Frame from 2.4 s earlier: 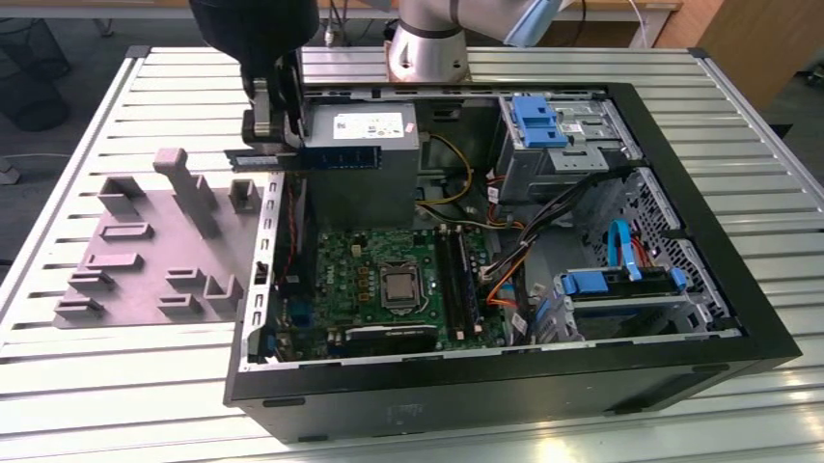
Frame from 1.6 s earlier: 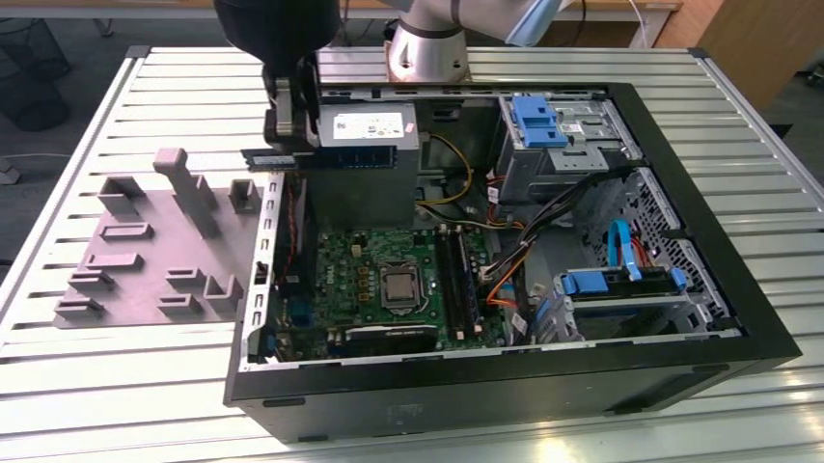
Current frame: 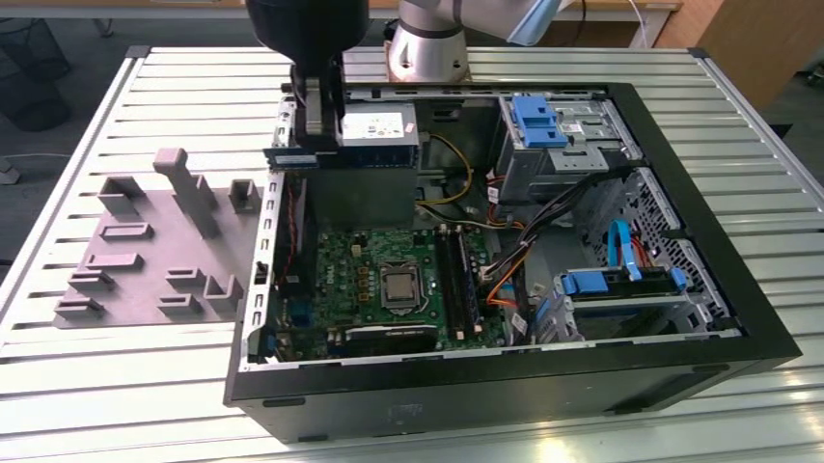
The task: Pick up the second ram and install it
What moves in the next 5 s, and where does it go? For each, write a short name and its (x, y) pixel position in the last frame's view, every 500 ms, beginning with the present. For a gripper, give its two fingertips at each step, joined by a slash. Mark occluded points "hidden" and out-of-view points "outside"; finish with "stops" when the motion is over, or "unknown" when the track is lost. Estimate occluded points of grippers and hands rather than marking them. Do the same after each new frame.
blue RAM stick: (341, 157) (351, 157) (360, 157) (371, 157) (384, 156) (396, 156) (406, 156) (416, 156) (424, 156) (432, 156) (442, 155)
gripper: (331, 177)/(330, 180) (340, 177)/(340, 180) (351, 176)/(351, 179) (363, 176)/(363, 179) (374, 175)/(374, 178) (386, 175)/(386, 178) (398, 174)/(398, 177) (405, 174)/(405, 177) (409, 174)/(410, 177) (419, 173)/(419, 176) (432, 173)/(433, 176)

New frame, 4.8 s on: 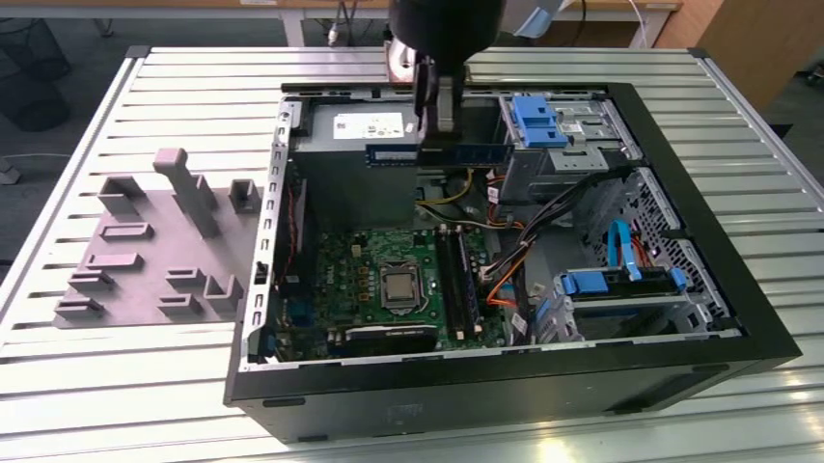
blue RAM stick: (436, 156) (450, 155) (457, 154) (460, 154) stops
gripper: (427, 173)/(427, 176) (440, 172)/(440, 175) (448, 172)/(449, 175) stops

